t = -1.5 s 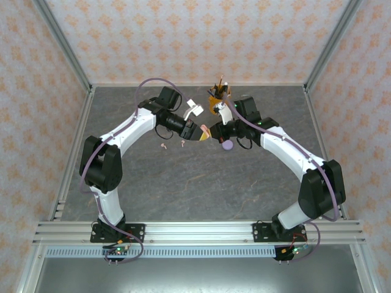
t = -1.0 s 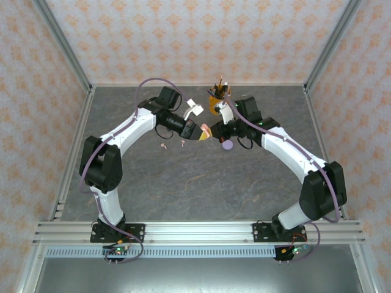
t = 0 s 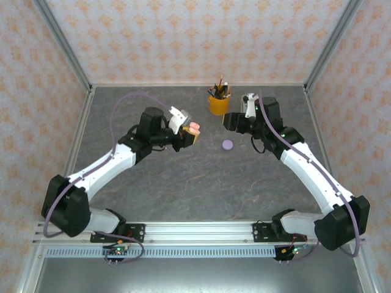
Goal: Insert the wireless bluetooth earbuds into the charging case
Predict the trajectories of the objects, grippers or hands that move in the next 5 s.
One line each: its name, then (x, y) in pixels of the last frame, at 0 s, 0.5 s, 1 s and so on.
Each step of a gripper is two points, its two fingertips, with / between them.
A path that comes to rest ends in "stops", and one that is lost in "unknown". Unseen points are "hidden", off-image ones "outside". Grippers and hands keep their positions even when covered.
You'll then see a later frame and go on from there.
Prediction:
pink charging case: (194, 129) (188, 127) (182, 126) (181, 126) (184, 127) (183, 126) (180, 125) (176, 122) (172, 119) (168, 116) (168, 116)
robot's left gripper: (195, 133)/(197, 136) (181, 125)/(185, 127) (181, 128)/(185, 130) (183, 127)/(186, 130) (186, 129)/(190, 132) (185, 125)/(188, 128) (181, 126)/(185, 129) (176, 121)/(180, 124) (173, 117)/(176, 121) stops
robot's right gripper: (226, 118)/(239, 118) (224, 124)/(236, 127) (212, 130)/(224, 134) (197, 128)/(208, 131) (214, 116)/(226, 119) (212, 117)/(224, 121) (199, 130)/(210, 133) (189, 133)/(199, 136) (181, 140)/(191, 142) (179, 141)/(188, 141) (182, 142)/(186, 142)

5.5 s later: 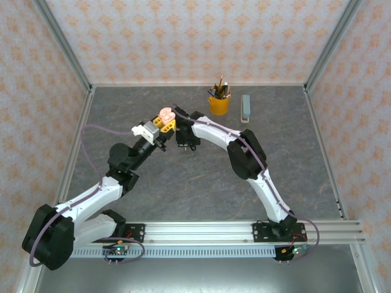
pink earbud: (186, 147) (201, 159) (202, 161) (203, 164) stops
robot's right gripper: (185, 145)/(188, 144) (200, 155)/(203, 155) (203, 160)/(206, 159) (201, 163)/(211, 161) (199, 164)/(208, 162) (201, 163)/(208, 162) (200, 162)/(206, 161) (201, 163)/(206, 162) stops

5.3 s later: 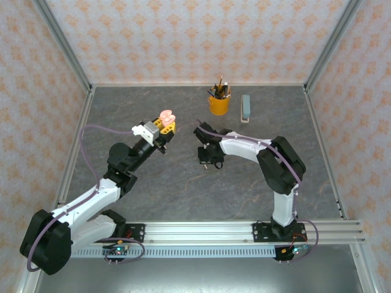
pink charging case: (167, 118) (168, 118) (168, 118) (168, 118) (168, 119) (170, 121) (171, 123) (175, 120) (177, 118) (179, 116) (180, 115)
pink earbud: (205, 165) (206, 166) (207, 167) (208, 167) (208, 167) hidden hidden hidden hidden (185, 111) (184, 112)
robot's left gripper: (170, 119)/(174, 122) (170, 119)/(174, 122) (171, 119)/(174, 122) (171, 119)/(174, 122) (171, 119)/(174, 122) (172, 122)/(175, 126) (174, 123)/(177, 127) (178, 121)/(181, 125) (183, 119)/(186, 123) (183, 117)/(186, 121) (183, 116)/(186, 120)
robot's right gripper: (205, 161)/(207, 161) (203, 163)/(211, 163) (204, 165)/(211, 164) (206, 165)/(210, 164) (207, 165)/(209, 164) (209, 154)/(211, 154) (209, 123)/(212, 123) (211, 99)/(213, 98) (202, 99)/(203, 99) (189, 109)/(190, 109) (186, 111)/(187, 110)

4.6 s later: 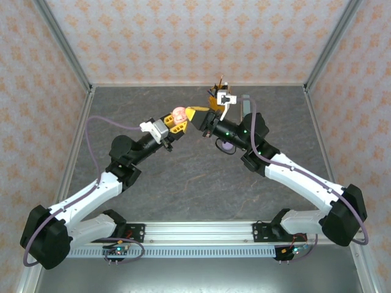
pink charging case: (180, 116) (180, 115) (180, 116) (180, 116) (179, 116) (178, 115) (177, 113) (163, 103) (147, 101) (142, 101) (141, 101)
pink earbud: (185, 111) (183, 112) (183, 115) (182, 115) (182, 115) (182, 115) (181, 113) (167, 103) (151, 100) (147, 100) (145, 100)
robot's left gripper: (183, 116)/(186, 120) (183, 116)/(186, 120) (183, 117)/(187, 121) (184, 117)/(187, 121) (183, 117)/(186, 121) (182, 115)/(185, 119) (180, 114)/(183, 117) (166, 104)/(170, 107) (148, 101)/(152, 103) (145, 101)/(150, 103) (144, 101)/(149, 103)
robot's right gripper: (188, 110)/(189, 110) (186, 111)/(187, 110) (185, 114)/(186, 113) (187, 117)/(188, 116) (183, 117)/(190, 114) (183, 113)/(193, 109) (189, 103)/(199, 101) (187, 121)/(199, 124) (165, 142)/(176, 142) (160, 145)/(170, 142) (162, 146)/(170, 143)

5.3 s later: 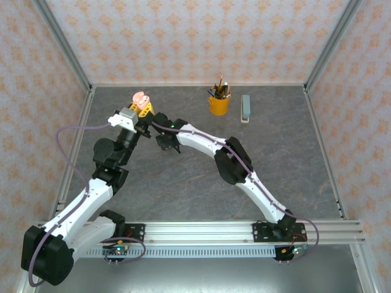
pink earbud: (166, 147) (169, 154) (182, 162) hidden (185, 161) (185, 161) (185, 161) (185, 161) (187, 162) (196, 163) (198, 162)
robot's right gripper: (165, 145)/(169, 143) (168, 148)/(170, 147) (182, 158)/(184, 157) (183, 159)/(191, 157) (188, 156)/(199, 159) (185, 154)/(195, 158) (183, 156)/(191, 159) (184, 159)/(190, 161) (187, 162)/(192, 161) (195, 162)/(199, 161) (196, 162)/(201, 159)

